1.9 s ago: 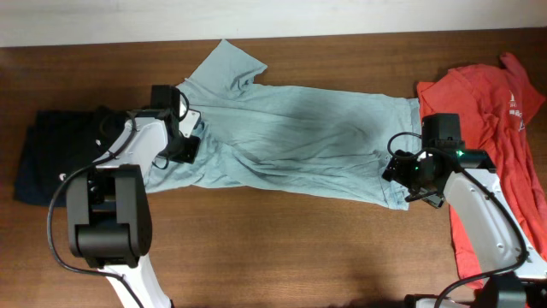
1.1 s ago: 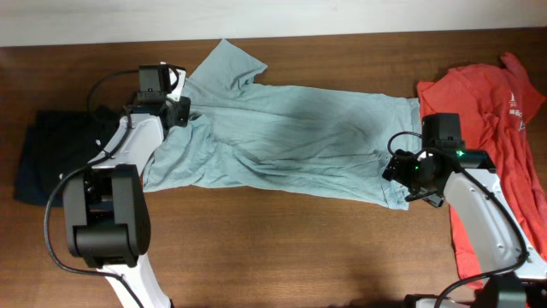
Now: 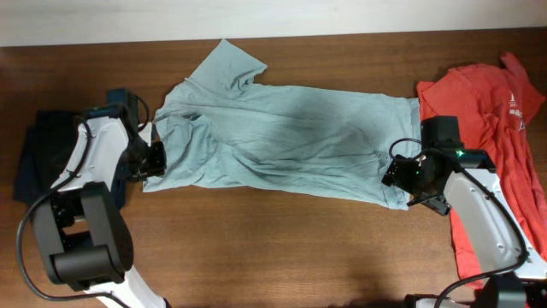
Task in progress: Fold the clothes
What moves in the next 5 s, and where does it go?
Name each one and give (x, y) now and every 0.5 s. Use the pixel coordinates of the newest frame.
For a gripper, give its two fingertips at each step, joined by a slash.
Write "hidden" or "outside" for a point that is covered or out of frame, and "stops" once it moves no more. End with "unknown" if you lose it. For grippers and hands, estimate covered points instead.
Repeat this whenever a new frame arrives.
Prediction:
light blue t-shirt: (279, 137) (279, 137) (279, 138) (276, 139) (273, 141) (271, 143) (274, 150) (275, 154) stops
robot's left gripper: (148, 178)/(162, 175) (151, 191)/(165, 188) (156, 189)/(156, 189) (139, 202)/(139, 202) stops
robot's right gripper: (391, 180)/(429, 201) (391, 182)/(430, 203) (392, 186)/(430, 207) (409, 193)/(439, 214) (384, 193)/(405, 202) (375, 206)/(398, 218) (394, 219)/(395, 220) (417, 227)/(425, 233) (400, 193)/(413, 202) (380, 187)/(394, 194) (414, 200)/(414, 200)

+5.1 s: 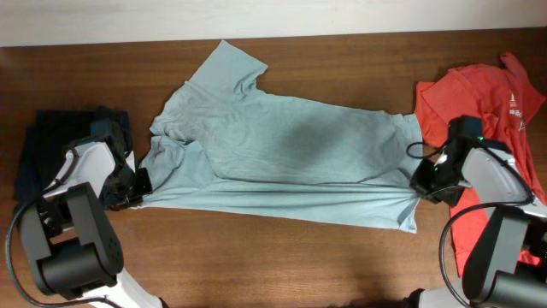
robot's left gripper: (139, 204)/(139, 204) (130, 210)/(145, 204) (127, 147)/(145, 142) (175, 110)/(204, 113) stops
robot's right gripper: (419, 195)/(420, 195) (412, 185)/(433, 198) (407, 138)/(429, 151) (404, 113)/(426, 124) (403, 109)/(422, 119) (402, 119)/(406, 122) (410, 113)/(412, 114) (406, 118)/(420, 126) (404, 117)/(417, 125) (397, 116)/(409, 123) (407, 125)/(407, 125)

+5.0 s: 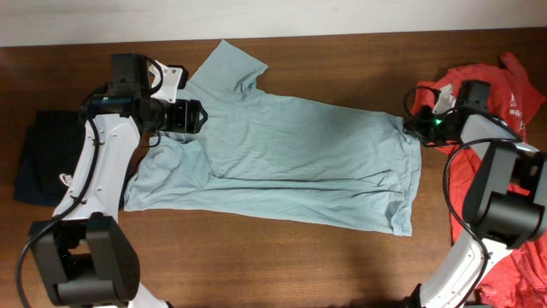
light blue t-shirt: (273, 156) (274, 155) (268, 158) (262, 162) (262, 162) (262, 162) (262, 162) (262, 162) (262, 164) (263, 168) (263, 172)
robot's left gripper: (176, 114)/(205, 116) (176, 116)/(205, 118) (176, 118)/(205, 120) (173, 118)/(202, 120) (171, 109)/(200, 112) (178, 80)/(206, 86) (201, 51)/(228, 62) (221, 72)/(226, 73) (213, 71)/(213, 71) (206, 96)/(206, 96) (186, 119)/(203, 123)
robot's right gripper: (407, 125)/(407, 125) (423, 119)/(424, 119) (392, 159)/(392, 159) (403, 182)/(403, 182) (401, 184)/(402, 184) (383, 178)/(407, 185) stops

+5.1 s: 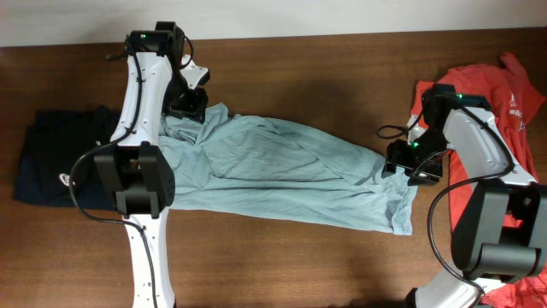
robot's left gripper: (185, 116)/(204, 121) (202, 95)/(221, 103) (214, 103)/(232, 112) (220, 102)/(220, 102) (203, 96)/(203, 96) (203, 104)/(203, 104) (203, 103)/(203, 103) (203, 102)/(203, 102) (201, 103)/(201, 103) (193, 122)/(193, 122) (192, 125)/(195, 126)
robot's right gripper: (382, 176)/(407, 183) (382, 175)/(407, 183) (382, 175)/(407, 183) (382, 175)/(407, 183) (382, 175)/(407, 183) (382, 181)/(407, 188) (371, 182)/(392, 190) (376, 194)/(380, 196) (397, 179)/(398, 179) (416, 187)/(417, 187) (416, 188)/(419, 188)

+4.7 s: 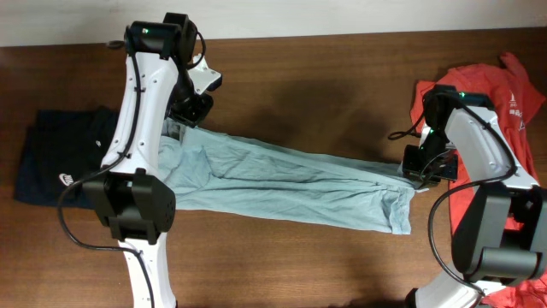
robot's left gripper: (193, 125)/(194, 125) (185, 122)/(202, 129) (181, 111)/(199, 118) (192, 132)/(213, 137) (205, 152)/(222, 156) (191, 156)/(218, 163) (206, 155)/(226, 161) (200, 157)/(200, 157) (181, 176)/(183, 176) (189, 141)/(208, 144) (203, 160)/(217, 163)
robot's right gripper: (417, 188)/(417, 188) (415, 187)/(422, 189) (406, 185)/(431, 191) stops

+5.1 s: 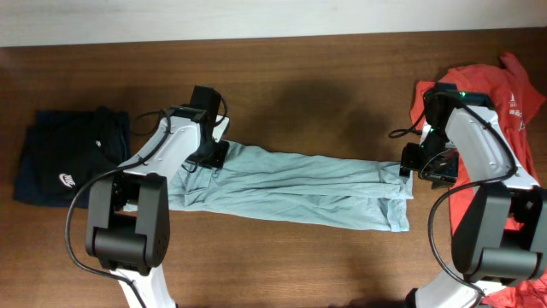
robot's left gripper: (209, 160)/(211, 161) (188, 151)/(188, 151) (164, 170)/(165, 171) (154, 142)/(177, 147) (170, 124)/(183, 127) (178, 129)/(191, 132) (161, 125)/(161, 125) (159, 126)/(159, 126) (159, 126)/(159, 126) (159, 126)/(159, 126) (151, 127)/(151, 127)
robot's right gripper: (405, 182)/(432, 187) (405, 182)/(432, 187) (405, 182)/(432, 187) (403, 179)/(433, 186) (397, 173)/(430, 182) (405, 173)/(438, 185) (406, 171)/(438, 184) (389, 173)/(413, 183) (378, 173)/(388, 176) (419, 193)/(419, 193) (405, 182)/(424, 193)

